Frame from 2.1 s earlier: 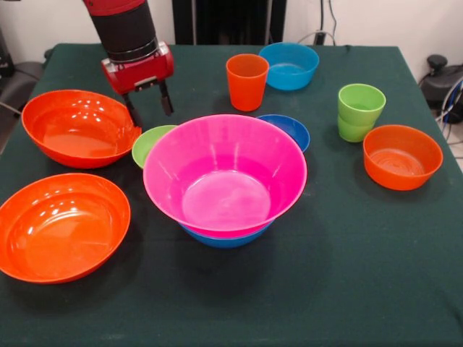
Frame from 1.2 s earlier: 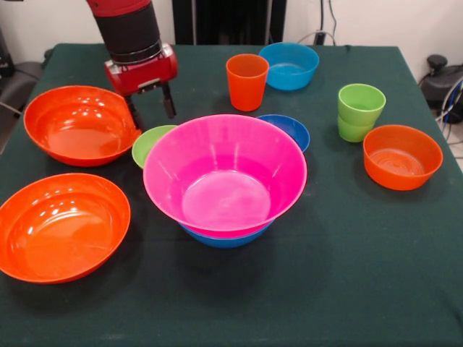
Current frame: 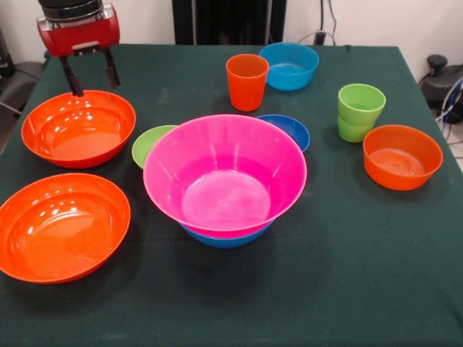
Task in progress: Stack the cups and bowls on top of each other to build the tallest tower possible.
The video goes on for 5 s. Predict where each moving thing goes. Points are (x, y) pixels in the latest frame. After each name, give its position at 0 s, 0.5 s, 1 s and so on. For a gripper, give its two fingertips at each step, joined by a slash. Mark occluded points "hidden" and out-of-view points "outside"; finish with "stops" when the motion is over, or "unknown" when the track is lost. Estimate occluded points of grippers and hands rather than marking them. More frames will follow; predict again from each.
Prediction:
gripper: (114, 86)/(87, 92) (122, 85)/(95, 92) (136, 80)/(111, 88) (139, 80)/(113, 87) (151, 94)/(126, 102) (171, 115)/(149, 124) (174, 117)/(152, 126) (171, 116)/(148, 126) (155, 112)/(131, 120) (137, 103)/(112, 111) (135, 103)/(110, 111)

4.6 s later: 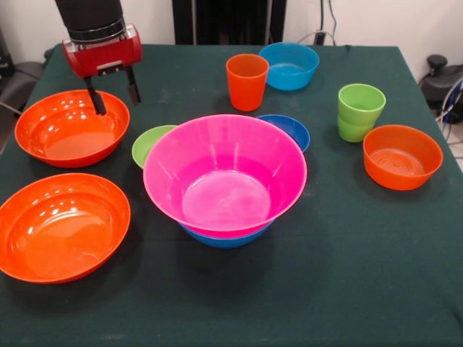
large orange bowl: (72, 129) (72, 129) (72, 129) (75, 126) (78, 127) (76, 135) (73, 140) (65, 140) (58, 123) (55, 106) (59, 87)
gripper: (136, 103)/(110, 110) (135, 103)/(110, 111) (143, 117)/(119, 125) (155, 128)/(132, 137) (156, 131)/(133, 139) (139, 135)/(137, 135) (137, 135)/(136, 135) (125, 130)/(125, 130) (99, 82)/(99, 82) (101, 61)/(101, 61) (99, 42)/(99, 42)

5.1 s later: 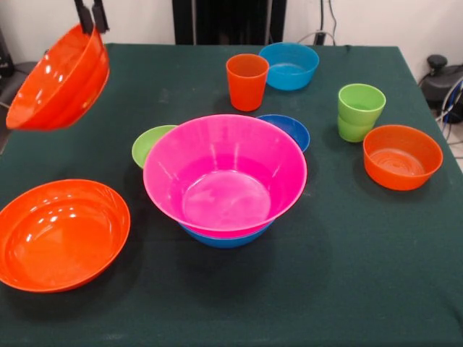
large orange bowl: (61, 81) (64, 12) (72, 0) hidden hidden (170, 0) (193, 0) (222, 18) (230, 52) (221, 88) (205, 122)
gripper: (100, 32)/(100, 32) outside outside outside outside outside outside outside outside (284, 22)/(284, 22) (267, 57)/(267, 57)

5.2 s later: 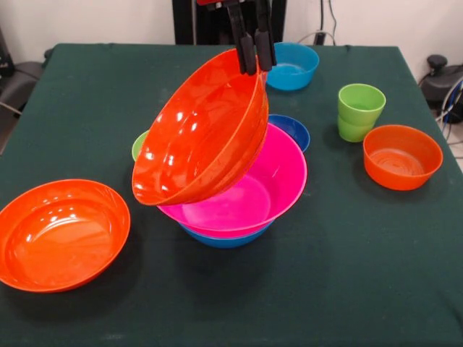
large orange bowl: (203, 131) (199, 146) (198, 150) (211, 160) (218, 167) (212, 152) (207, 134) (203, 127) (199, 124) (196, 126) (194, 127)
gripper: (265, 69)/(265, 69) (263, 85)/(263, 85) (263, 90)/(263, 90) (283, 102)/(283, 102) (289, 107)/(289, 107) (280, 89)/(280, 89) (280, 67)/(280, 67) (275, 62)/(275, 62) (268, 63)/(268, 63) stops

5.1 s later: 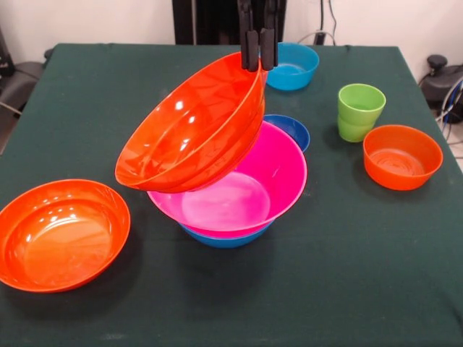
large orange bowl: (194, 127) (190, 128) (188, 128) (196, 139) (198, 149) (204, 144) (201, 125) (189, 112) (192, 118) (195, 137) (196, 147)
gripper: (267, 66)/(267, 66) (265, 65)/(265, 65) (266, 63)/(266, 63) (276, 74)/(276, 74) (275, 90)/(275, 90) (282, 84)/(282, 84) (264, 63)/(264, 63) (254, 54)/(254, 54) (255, 58)/(255, 58) (256, 96)/(256, 96) (259, 110)/(259, 110)

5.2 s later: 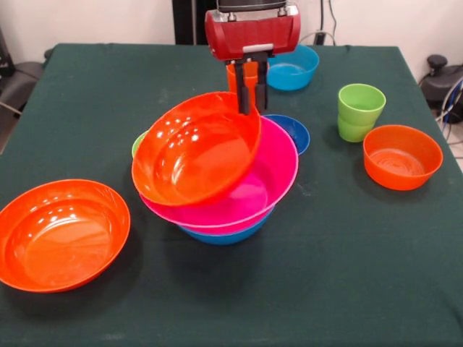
large orange bowl: (196, 149) (213, 167) (226, 181) stops
gripper: (259, 110)/(255, 110) (264, 108)/(232, 112) (259, 107)/(227, 110) (246, 68)/(210, 71) (231, 24)/(188, 27) (202, 15)/(150, 17) (184, 35)/(130, 39) (158, 84)/(107, 90) (145, 141)/(97, 150) (145, 172)/(97, 184) (137, 173)/(88, 186)

